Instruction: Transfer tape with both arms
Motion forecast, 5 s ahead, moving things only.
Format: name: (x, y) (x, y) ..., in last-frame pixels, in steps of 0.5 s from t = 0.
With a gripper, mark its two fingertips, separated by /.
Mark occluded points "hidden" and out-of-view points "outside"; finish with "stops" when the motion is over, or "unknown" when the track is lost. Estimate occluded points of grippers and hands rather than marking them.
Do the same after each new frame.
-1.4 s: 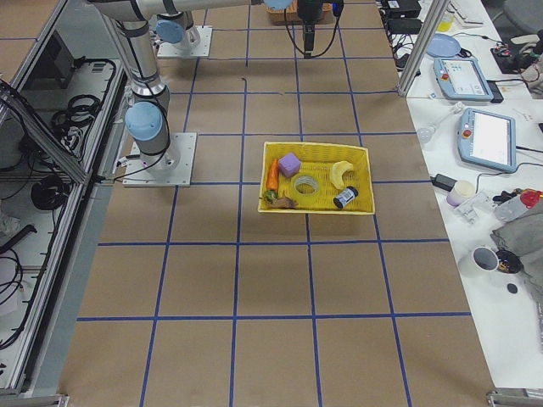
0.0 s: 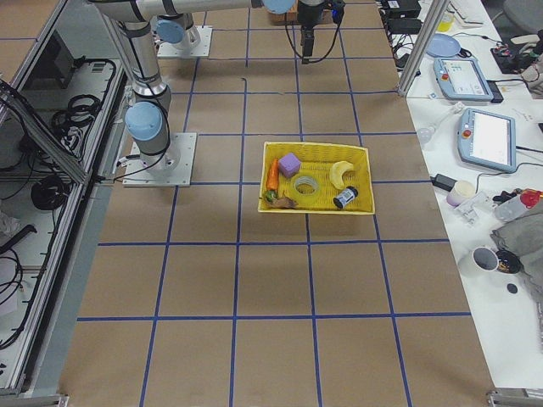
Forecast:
yellow tape roll: (305, 187) (305, 187) (305, 187) (305, 187) (305, 187) (305, 187) (305, 187) (305, 187) (305, 187) (309, 182) (313, 176)
left gripper: (305, 64)/(305, 60) (306, 65)/(306, 62) (306, 67)/(306, 63) (308, 71)/(308, 67) (313, 80)/(315, 76) (319, 90)/(321, 85) (323, 115)/(324, 110) (324, 153)/(324, 147) (326, 191)/(323, 184) (326, 193)/(324, 187) (326, 189)/(324, 184)

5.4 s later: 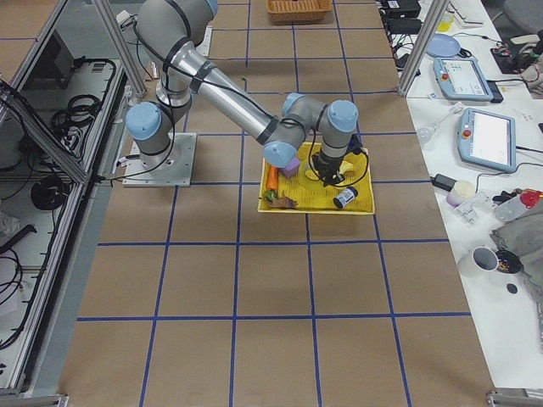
yellow tape roll: (317, 170) (314, 142) (310, 114) (306, 87) (301, 90) stops
left gripper: (326, 185)/(324, 181) (321, 155)/(320, 151) (316, 124)/(315, 121) (311, 94)/(310, 91) (304, 97)/(304, 93) (313, 87)/(313, 81) (310, 73)/(310, 68) (305, 67)/(305, 62) (300, 64)/(300, 60) stops
right gripper: outside outside outside outside outside outside outside outside (308, 68)/(308, 63) (301, 82)/(301, 77) (299, 85)/(299, 81)

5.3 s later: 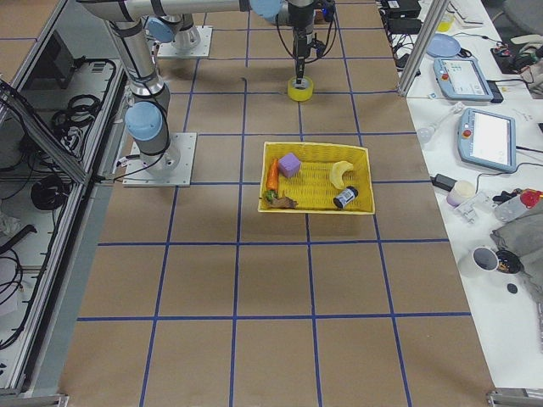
yellow tape roll: (300, 89) (307, 70) (312, 41) hidden hidden hidden hidden hidden hidden hidden hidden
right gripper: (299, 84)/(299, 81) (306, 66)/(306, 63) (311, 37)/(311, 34) outside outside outside outside outside outside outside outside

